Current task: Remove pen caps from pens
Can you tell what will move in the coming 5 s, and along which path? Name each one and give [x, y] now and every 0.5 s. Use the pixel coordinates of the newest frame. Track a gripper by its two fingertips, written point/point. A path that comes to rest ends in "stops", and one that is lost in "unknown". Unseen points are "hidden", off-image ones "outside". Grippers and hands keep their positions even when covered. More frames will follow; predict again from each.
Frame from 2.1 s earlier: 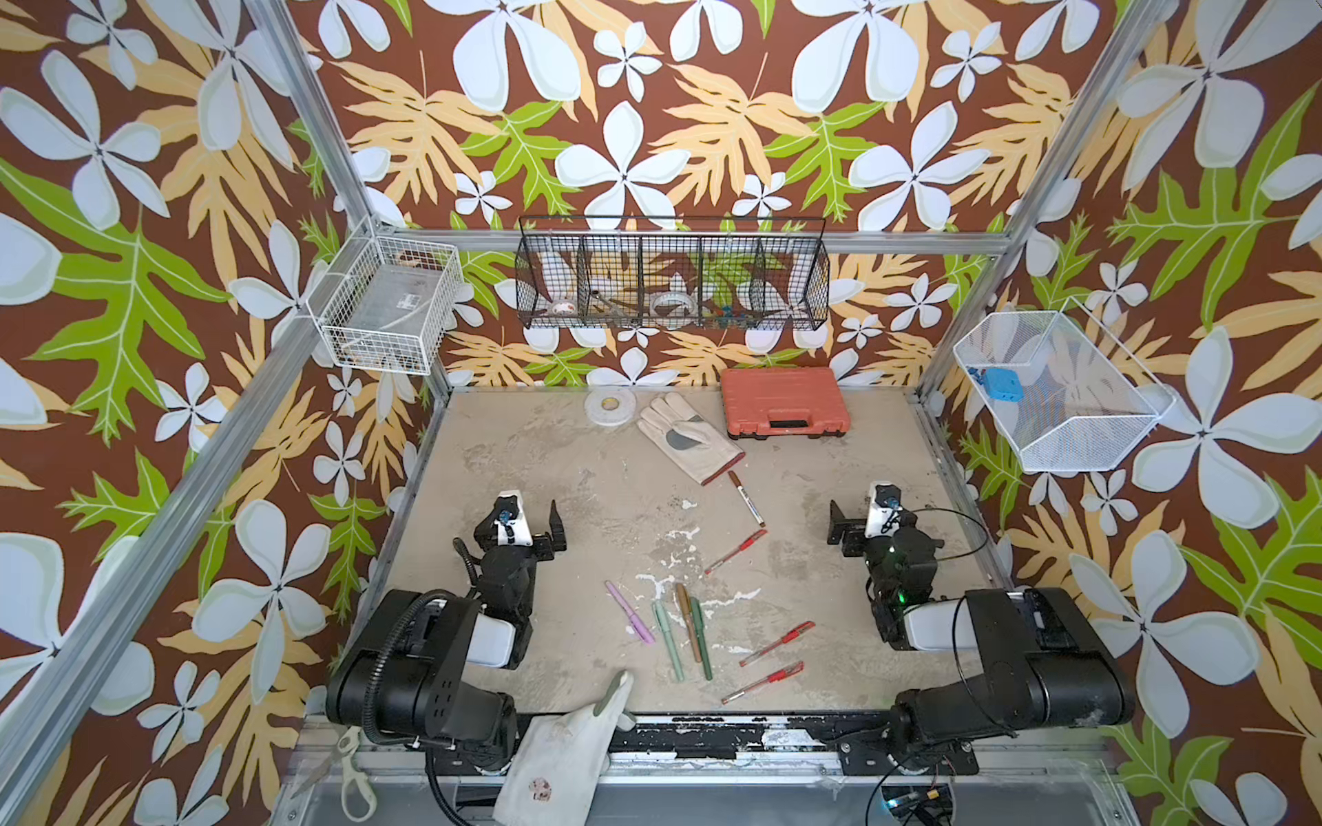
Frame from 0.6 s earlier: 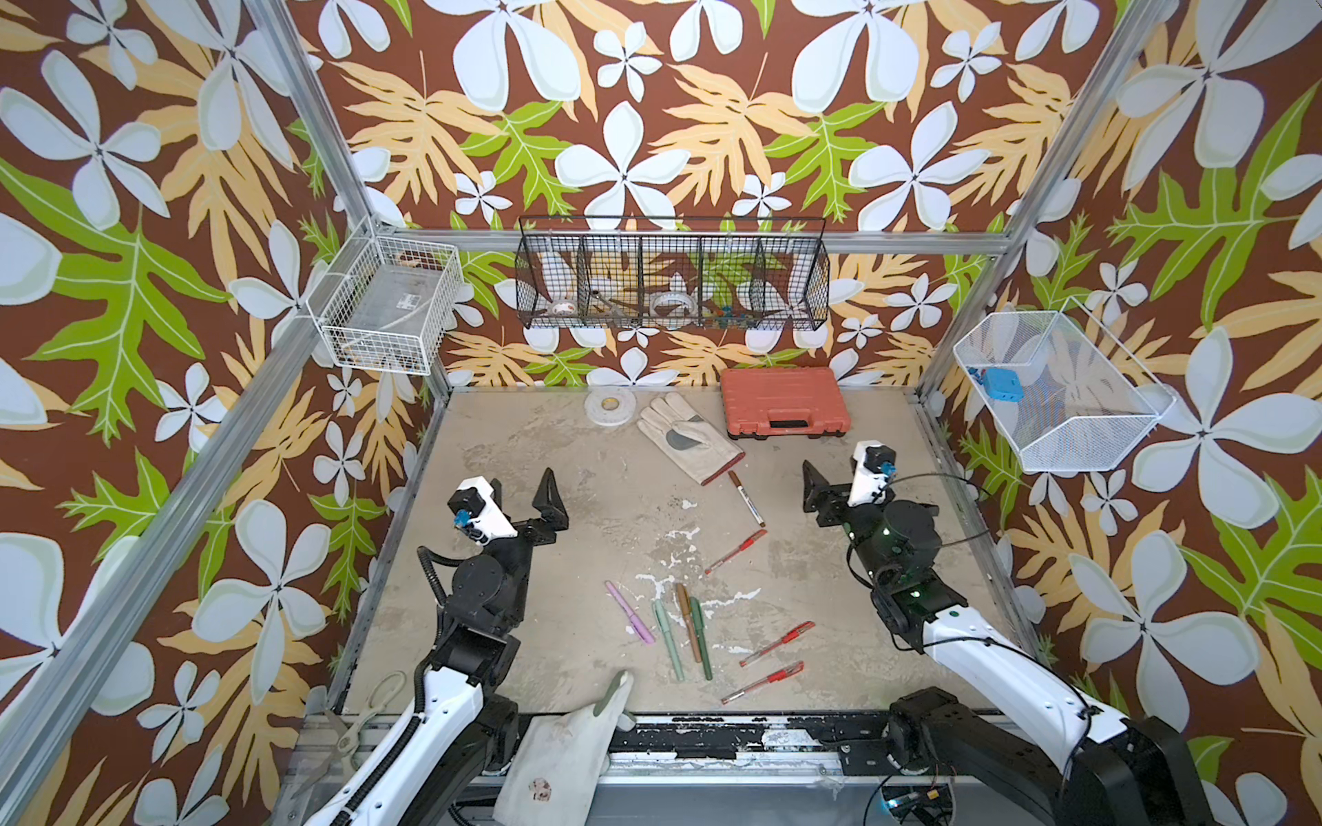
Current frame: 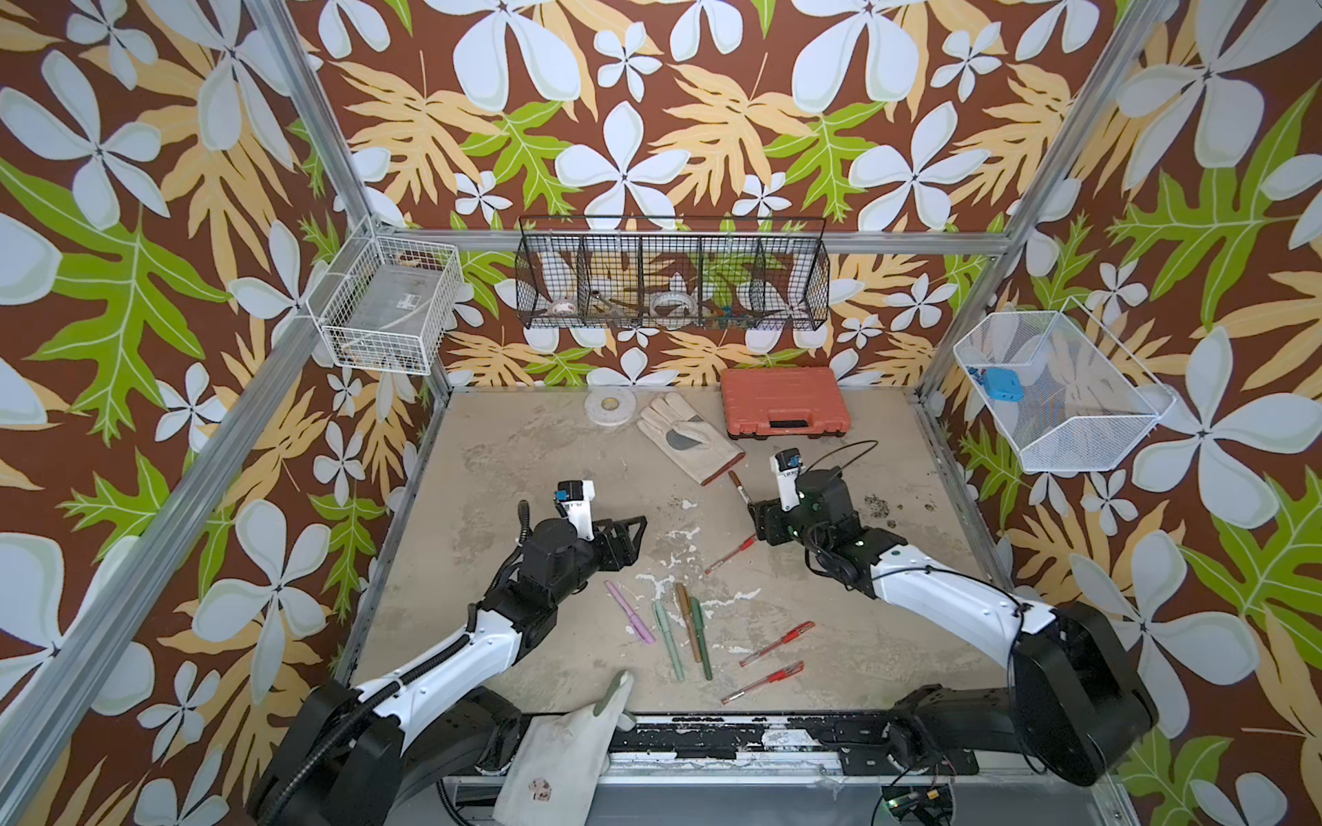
white pen: [748, 502] [748, 502] [748, 502] [748, 502] [748, 501] [749, 498] [677, 526] [665, 546] [665, 552] [671, 559] [682, 566]
brown pen cap: [735, 479] [735, 479] [735, 479] [735, 479] [736, 479] [738, 475] [658, 502] [642, 525] [640, 530] [646, 536] [661, 543]
robot's left gripper: [614, 522]/[645, 520] [662, 520]/[689, 518] [665, 527]/[690, 528] [667, 531]/[692, 532] [668, 533]/[694, 534] [662, 524]/[688, 526] [632, 517]/[649, 519] [637, 515]/[646, 518] [640, 516]/[642, 517] [654, 524]/[656, 525] [675, 533]/[676, 536]
robot's right gripper: [751, 505]/[783, 497] [750, 507]/[774, 502] [752, 514]/[767, 510] [753, 515]/[762, 512] [754, 515]/[758, 514] [754, 504]/[756, 503] [694, 545]/[695, 543] [679, 563]/[680, 562] [678, 567]/[679, 562] [678, 574]/[684, 553] [675, 576]/[677, 564]

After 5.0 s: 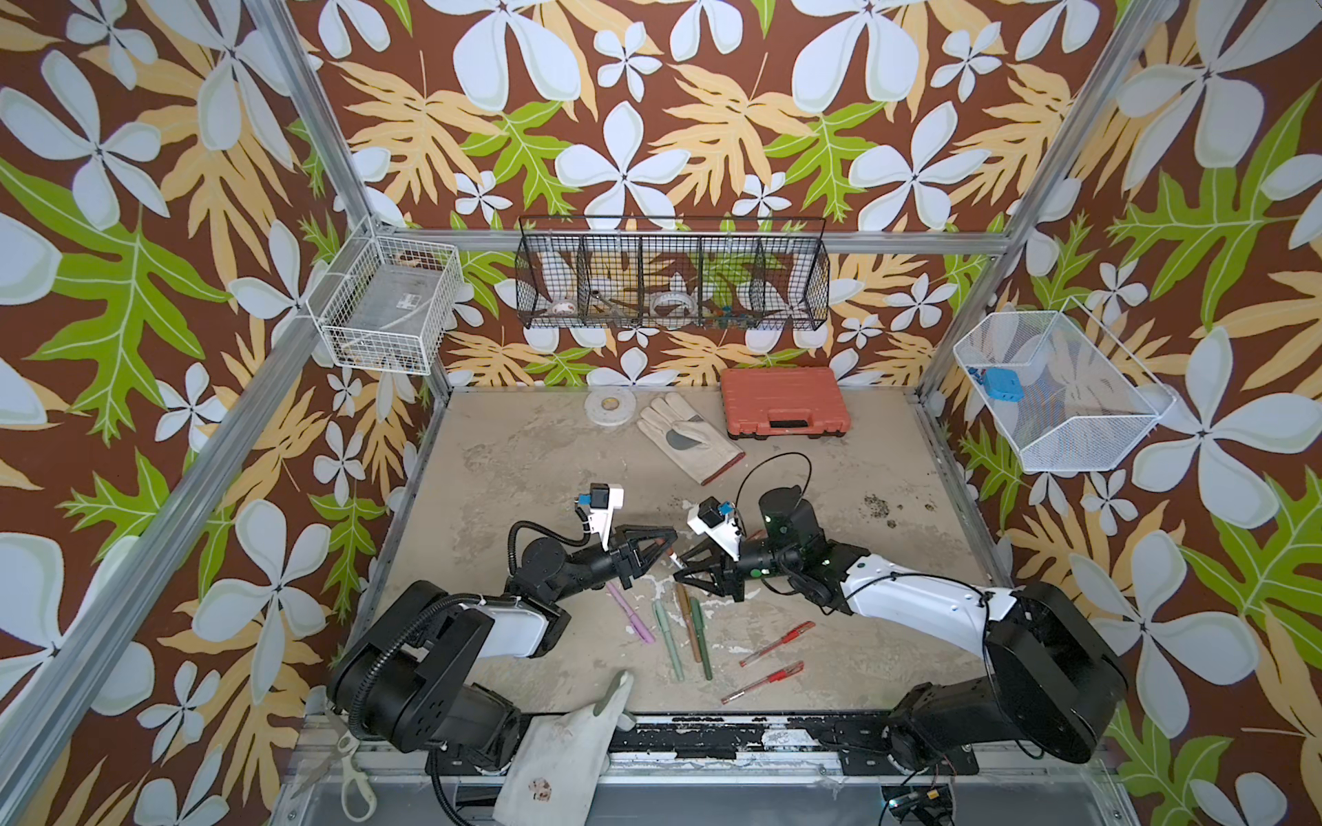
white pen: [682, 566] [684, 568] [673, 566] [670, 564] [694, 547] [735, 520] [776, 503] [802, 502] [806, 502] [808, 502] [822, 502]
robot's left gripper: [674, 533]/[676, 535] [677, 536]/[679, 539] [658, 529]/[659, 531] [650, 523]/[652, 525] [647, 519]/[649, 521] [606, 503]/[610, 503] [568, 508]/[572, 506] [563, 519]/[568, 517] [564, 527]/[569, 525] [563, 527]/[574, 522] [562, 520]/[590, 511]
robot's right gripper: [675, 576]/[678, 563] [675, 573]/[676, 571] [662, 564]/[663, 562] [663, 567]/[664, 566] [669, 574]/[670, 572] [703, 542]/[704, 541] [787, 503]/[789, 503] [800, 504]/[802, 503] stops

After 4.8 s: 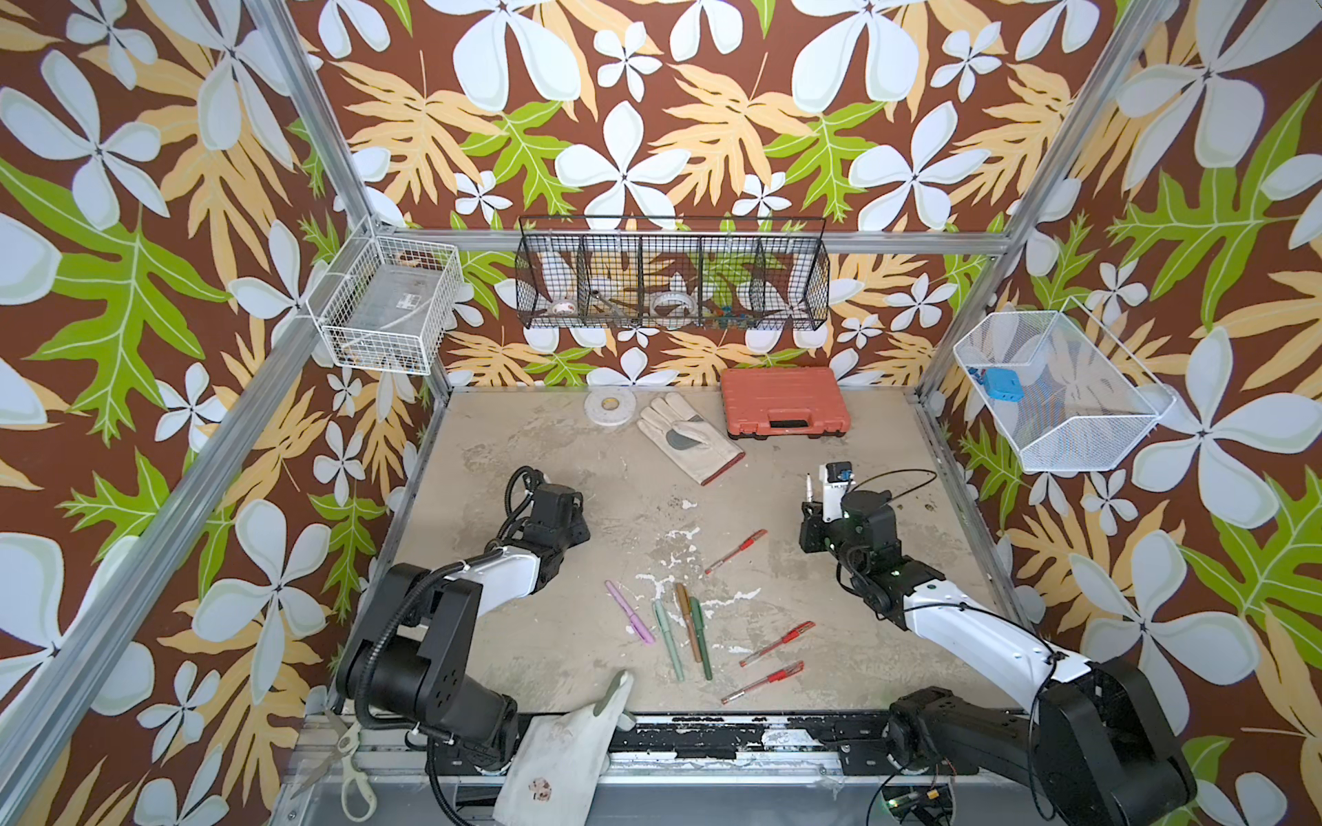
white pen: [810, 502] [841, 502] [851, 496] [844, 500] [836, 500] stops
robot's left gripper: [556, 525]/[579, 515] [581, 513]/[609, 508] [627, 514]/[653, 520] [640, 518]/[665, 526] [645, 518]/[669, 528] [646, 517]/[670, 529] [664, 525]/[688, 541] [688, 533]/[712, 550] [716, 547]/[733, 561] [720, 552]/[731, 562] [727, 554]/[732, 558]
robot's right gripper: [806, 505]/[807, 505] [835, 506]/[837, 506] [850, 495]/[852, 495] [845, 489]/[850, 491] [837, 495]/[848, 498] [839, 473]/[864, 480] [805, 495]/[828, 497] [799, 506]/[822, 507] stops

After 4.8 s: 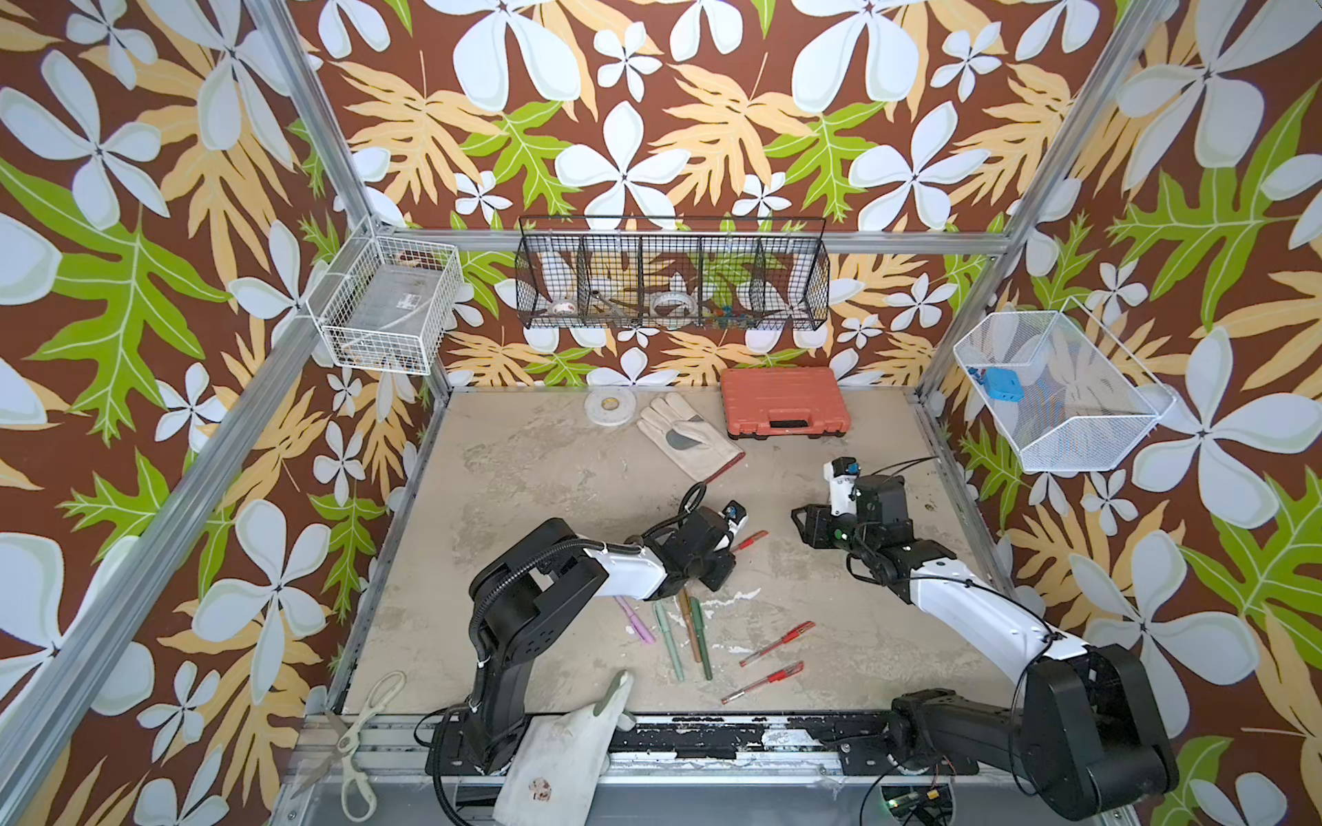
red pen: [735, 549] [727, 538] [719, 527] [695, 502] [684, 491] [685, 491] [685, 491] [692, 504] [702, 525] [701, 545] [697, 553]
robot's left gripper: [724, 553]/[730, 559] [730, 553]/[733, 556] [710, 537]/[713, 539] [680, 513]/[683, 514] [677, 513]/[680, 514] [680, 515]/[682, 517] [680, 515]/[682, 516] [668, 507]/[686, 518] [660, 501]/[682, 512] [676, 515]/[694, 526] [680, 517]/[696, 528]
robot's right gripper: [793, 513]/[815, 514] [795, 511]/[817, 511] [789, 506]/[810, 505] [739, 499]/[752, 493] [705, 500]/[711, 493] [687, 497]/[693, 493] [681, 495]/[683, 494] [685, 492]/[685, 492] [701, 522]/[702, 521] [696, 541]/[697, 540] [691, 546]/[692, 545]

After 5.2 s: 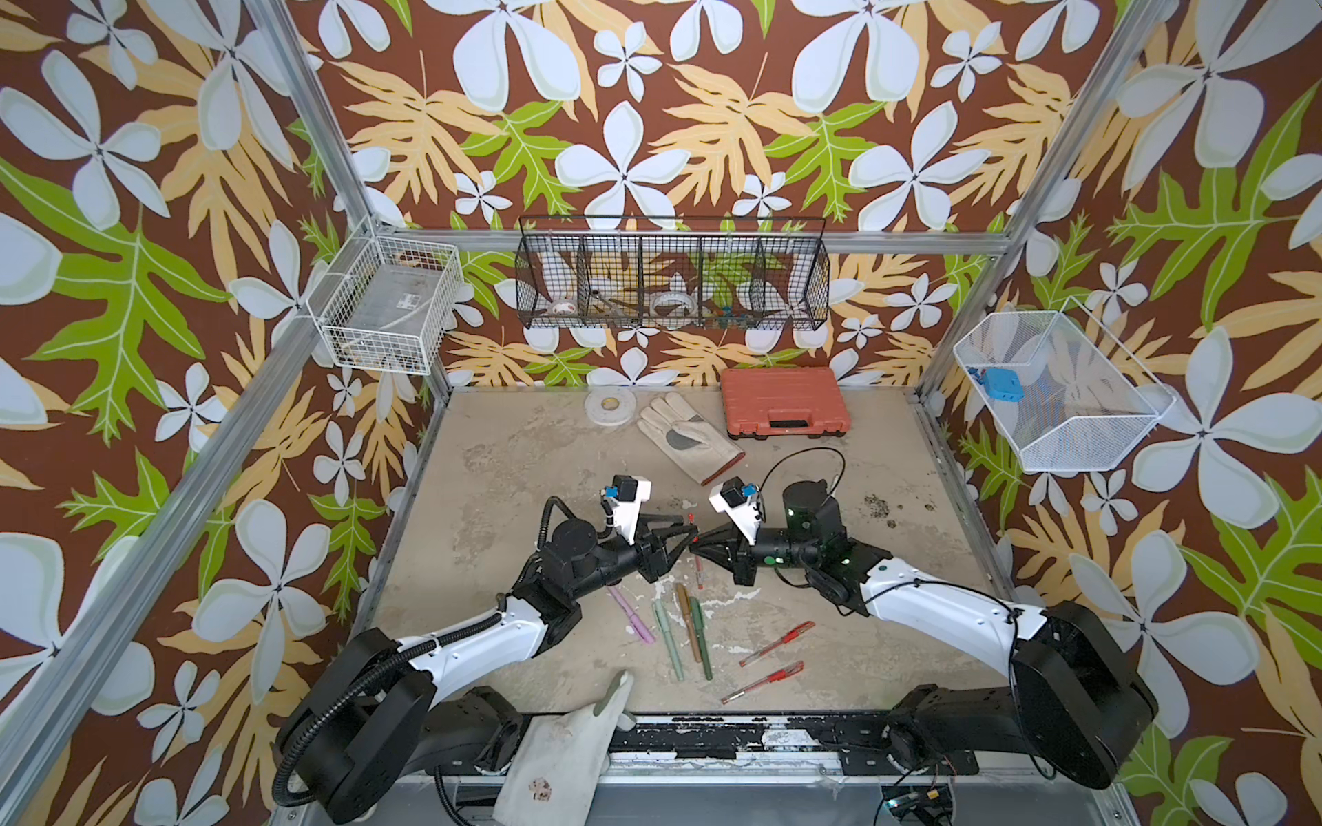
clear pen cap: [692, 529] [689, 530] [688, 531] [682, 531] [678, 532] [679, 534] [675, 533] [669, 533] [667, 539] stops
robot's left gripper: [683, 520]/[696, 530] [685, 519]/[696, 528] [688, 522]/[694, 526] [682, 522]/[686, 525] [679, 524]/[682, 527] [683, 527]/[686, 530] [678, 525]/[682, 528] [672, 522]/[675, 525] [668, 530]/[671, 533] [662, 528]/[665, 531] [657, 526]/[660, 529]

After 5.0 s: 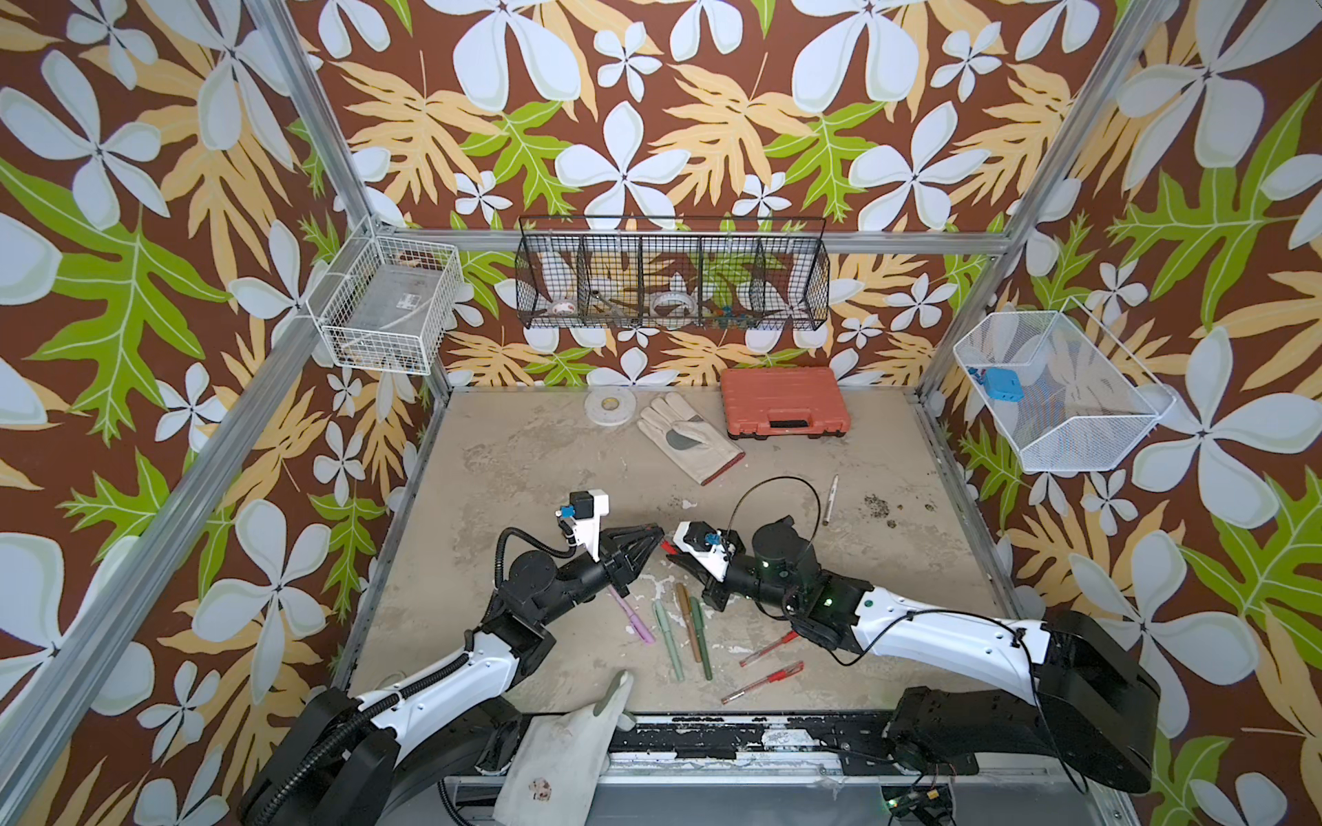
red pen: [675, 553] [675, 555] [675, 556] [673, 557] [671, 552] [668, 549] [670, 550] [685, 551] [708, 536] [755, 509] [770, 506]
clear pen cap: [657, 537] [656, 537] [654, 537] [650, 538] [648, 535] [646, 532] [642, 527] [631, 507] [616, 491] hidden hidden
robot's left gripper: [657, 526]/[660, 529] [657, 528]/[660, 531] [654, 529]/[658, 532] [653, 531]/[656, 534] [647, 530]/[650, 532] [645, 521]/[648, 523] [642, 519]/[645, 520] [622, 491]/[625, 492] [611, 482]/[614, 482] [597, 492]/[601, 490] [583, 507]/[588, 505]
robot's right gripper: [669, 557]/[670, 556] [669, 562]/[669, 561] [670, 557]/[671, 556] [667, 564]/[668, 563] [667, 559]/[668, 557] [667, 553]/[667, 552] [659, 556]/[660, 554] [684, 557]/[684, 556] [696, 540]/[696, 539] [755, 507]/[756, 506] [766, 505]/[767, 505]

